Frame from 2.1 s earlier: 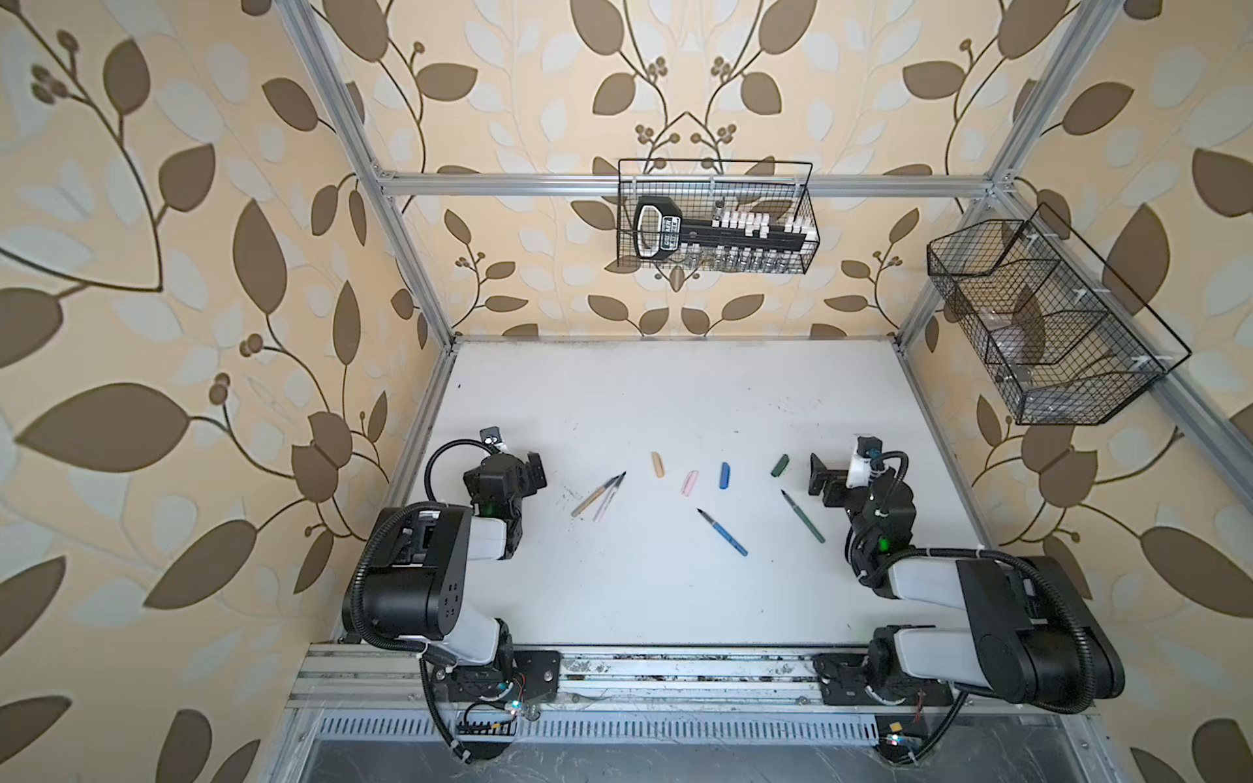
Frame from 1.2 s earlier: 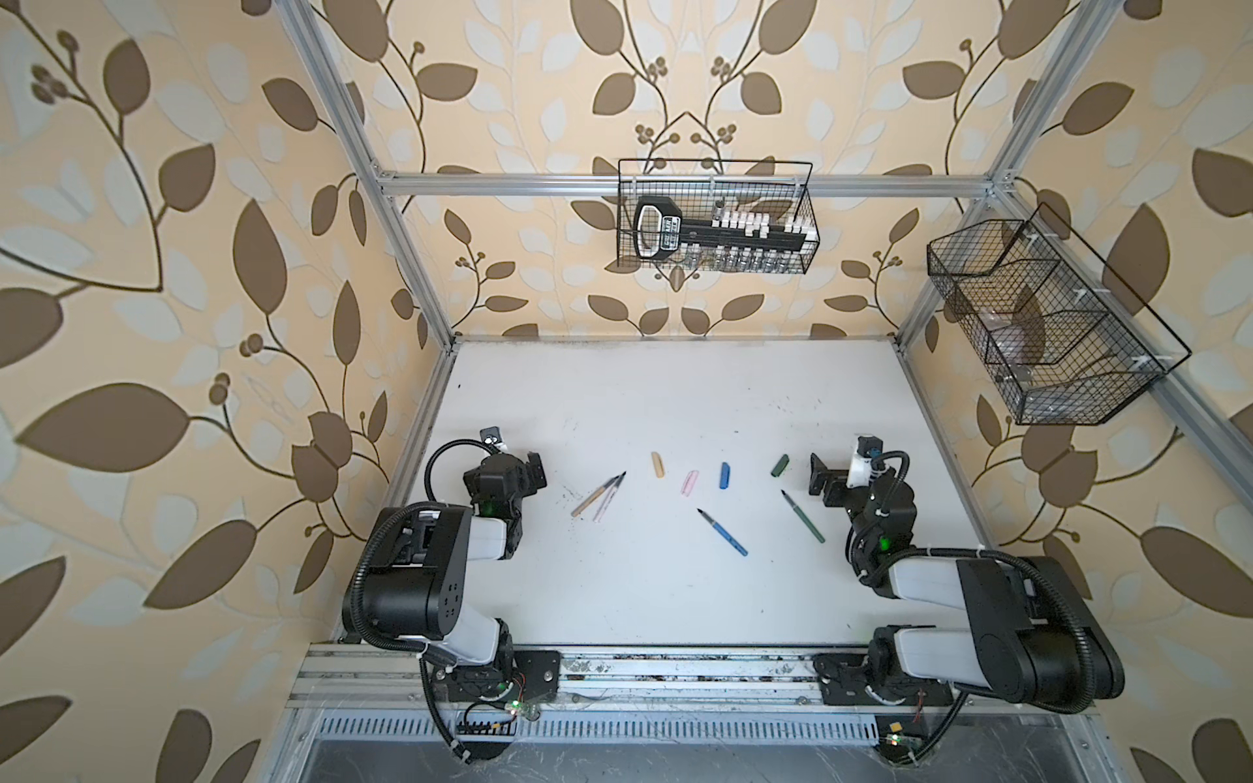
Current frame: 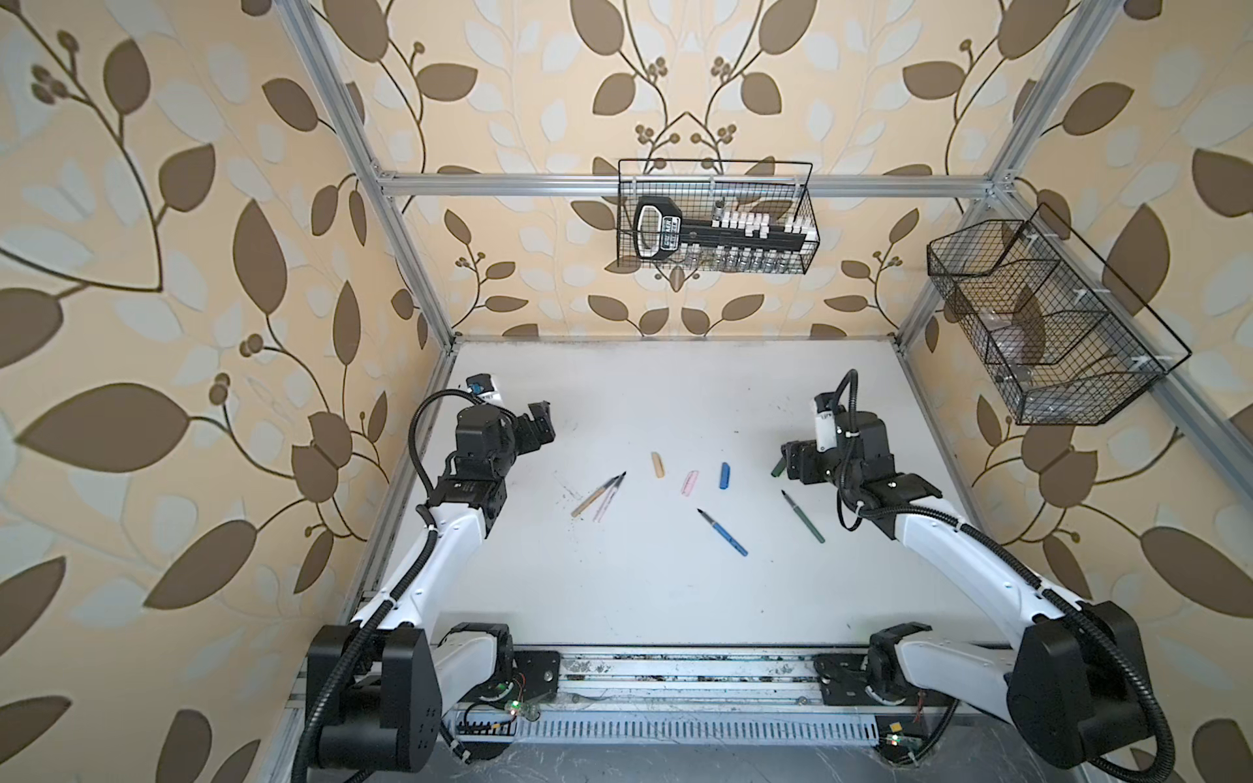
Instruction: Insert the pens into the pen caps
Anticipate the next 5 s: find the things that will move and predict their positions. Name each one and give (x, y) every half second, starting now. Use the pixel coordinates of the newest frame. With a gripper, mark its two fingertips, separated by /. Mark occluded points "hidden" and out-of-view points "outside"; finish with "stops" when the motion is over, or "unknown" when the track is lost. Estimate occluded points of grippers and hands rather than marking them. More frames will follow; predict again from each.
green pen: (803, 515) (803, 515) (803, 515) (803, 515) (803, 515) (802, 515) (802, 516) (803, 517) (802, 517) (794, 512) (766, 490)
robot's left gripper: (501, 420)/(547, 406) (556, 446)/(601, 444) (551, 458)/(596, 456) (554, 460)/(599, 458) (557, 457)/(601, 456) (558, 457)/(602, 455) (560, 457)/(604, 457) (563, 459)/(606, 459) (563, 460)/(606, 460) (573, 466)/(614, 467) (612, 471)/(647, 477)
robot's right gripper: (784, 448)/(824, 444) (784, 495)/(820, 490) (781, 502)/(808, 498) (781, 502)/(802, 498) (782, 502)/(798, 498) (786, 501)/(792, 499) (792, 501)/(802, 500) (790, 501)/(806, 500) (791, 506)/(801, 505) (793, 503)/(796, 503) (761, 474)/(764, 474)

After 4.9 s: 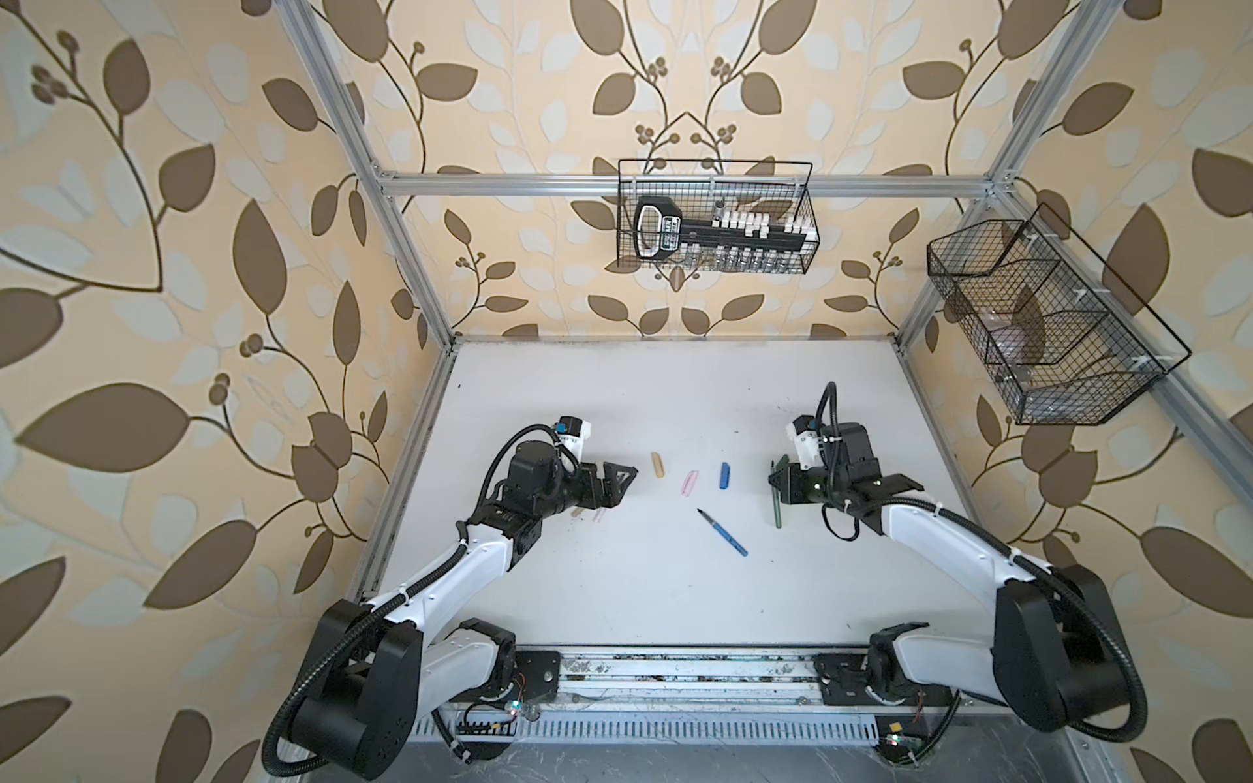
green pen: (775, 495) (729, 480) (701, 479) (694, 477) (691, 476) (689, 477) (691, 481) (693, 484) stops
robot's left gripper: (598, 468)/(634, 473) (658, 486)/(687, 498) (679, 482)/(699, 493) (687, 489)/(701, 497) (689, 490)/(699, 496) (691, 491)/(698, 495) (696, 495)/(698, 497) (692, 499)/(694, 501) (697, 504)/(700, 506) stops
robot's right gripper: (771, 479)/(773, 479) (727, 463)/(728, 462) (703, 464)/(704, 464) (694, 465)/(695, 464) (694, 459)/(695, 459) (691, 461)/(692, 460) (692, 465)/(693, 464) (693, 474)/(702, 468) (681, 470)/(681, 470) (686, 474)/(687, 473) (698, 468)/(700, 467)

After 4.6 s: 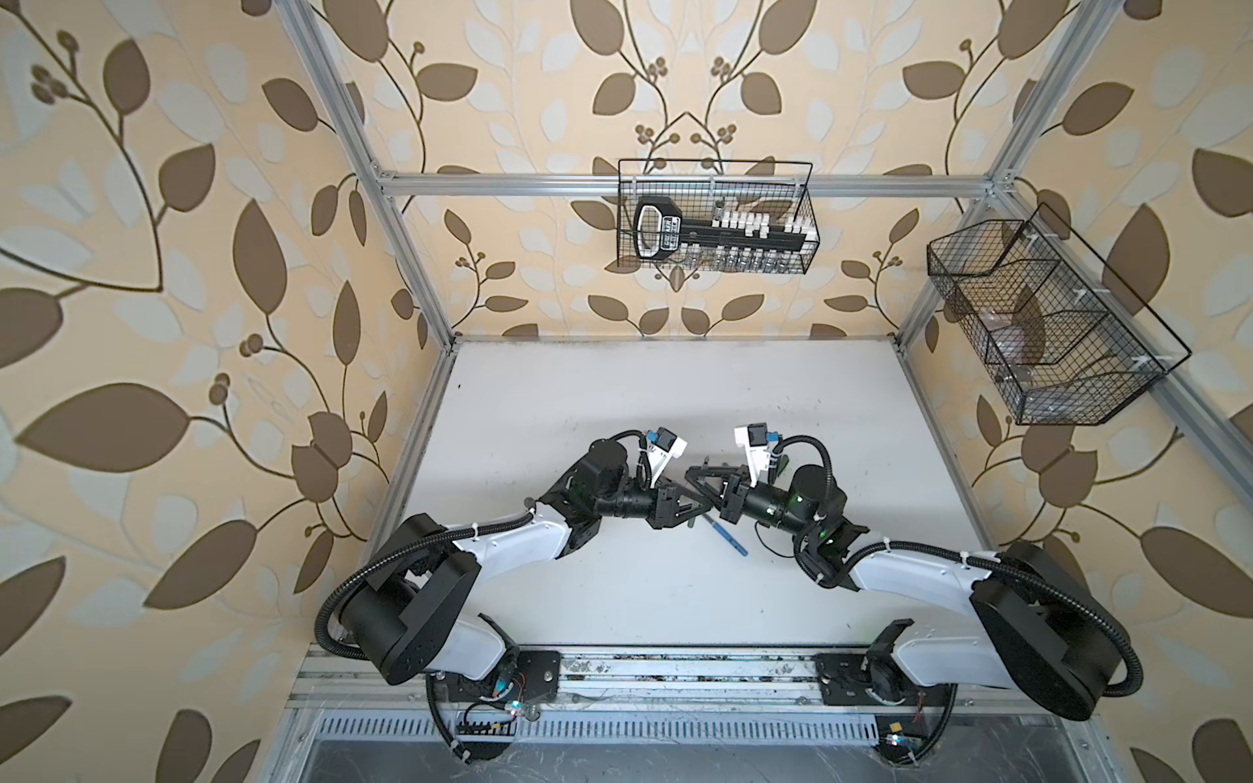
robot's right gripper: (688, 474)/(689, 473) (700, 467)/(701, 466) (695, 468)/(696, 468) (693, 469)/(696, 467) (779, 431)/(794, 434) (783, 474)/(804, 477) (769, 466)/(789, 469) (763, 459)/(781, 459) (765, 460)/(778, 458) (768, 461)/(775, 460) (778, 471)/(785, 470)

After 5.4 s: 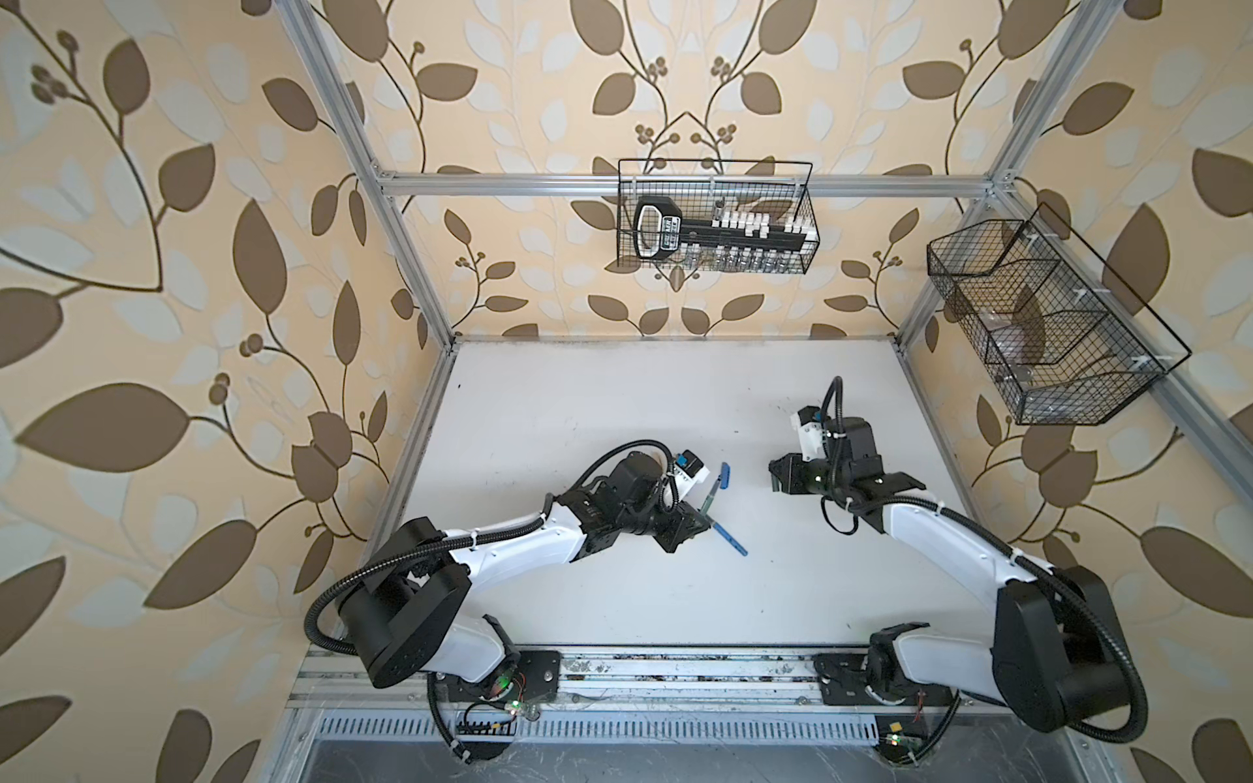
green pen cap: (775, 480) (771, 466) (757, 458) (752, 448) (743, 452) stops
robot's right gripper: (771, 467)/(775, 467) (769, 453)/(773, 454) (755, 444)/(758, 443) (754, 439)/(756, 438) (747, 441)/(749, 440) stops

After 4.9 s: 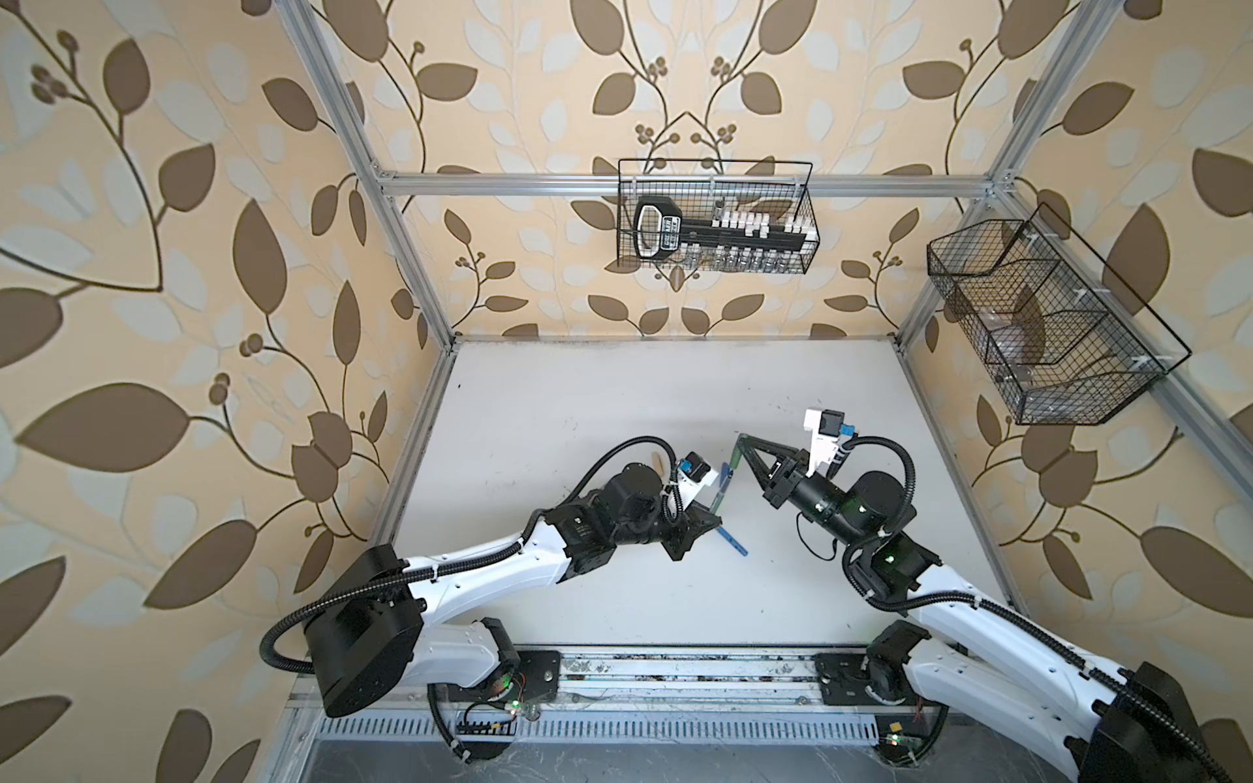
green pen: (717, 499) (718, 499) (718, 499) (719, 497) (720, 495) (723, 492) (725, 489) (725, 489) (726, 489) (725, 480) (726, 461)
robot's left gripper: (715, 517)/(718, 521) (715, 517)/(719, 521) (716, 516)/(719, 520) (717, 518)/(720, 522) (721, 512)/(724, 516) (725, 505)/(728, 510) (725, 506)/(728, 510) (726, 506)/(729, 510) (726, 507)/(729, 511) (724, 488)/(728, 492) (726, 465)/(729, 469)
robot's right gripper: (741, 441)/(743, 440) (741, 451)/(744, 450) (741, 453)/(743, 452) (740, 456)/(742, 455) (736, 462)/(739, 459) (741, 468)/(754, 455) (739, 466)/(751, 453) (735, 466)/(747, 455) (735, 461)/(740, 456) (736, 450)/(739, 448) (734, 433)/(736, 431)

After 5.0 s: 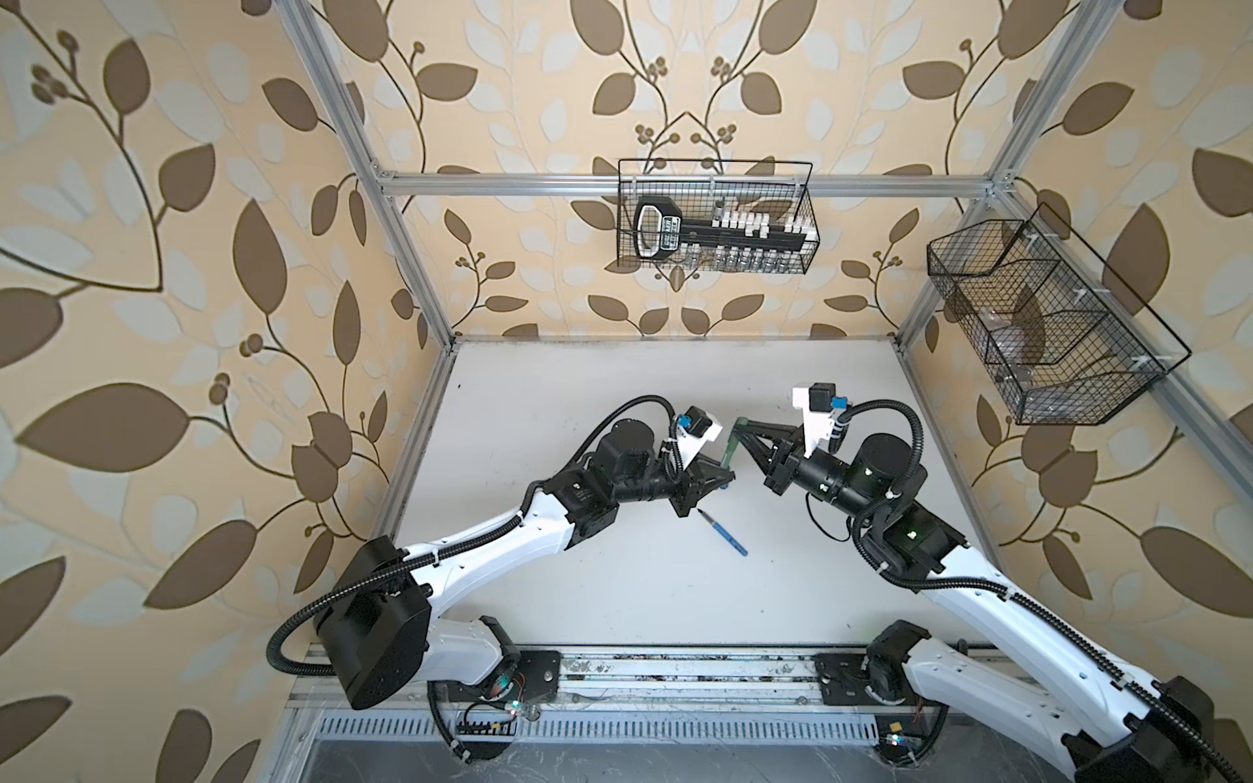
green pen: (726, 460) (722, 437) (728, 468) (728, 473) (727, 471) (726, 469) (725, 466) (726, 458) (756, 460) (784, 464) (802, 488)
green pen cap: (736, 435) (730, 409) (740, 441) (742, 447) (741, 446) (740, 443) (738, 441) (740, 433) (764, 436) (788, 440) (798, 466)
robot's left gripper: (726, 465)/(729, 469) (725, 452)/(728, 456) (732, 486)/(735, 490) (733, 492)/(736, 495) (730, 488)/(733, 492) (726, 488)/(729, 492) (723, 478)/(727, 481) (724, 464)/(728, 467) (730, 452)/(741, 463) (660, 450)/(705, 474) (595, 458)/(645, 471)
robot's right gripper: (734, 432)/(736, 430) (749, 451)/(759, 442) (736, 469)/(748, 455) (733, 452)/(743, 440) (732, 449)/(741, 445) (730, 448)/(738, 445) (731, 442)/(733, 442) (733, 433)/(735, 433) (745, 425)/(747, 425) (784, 436)/(787, 435) (804, 467)/(807, 466)

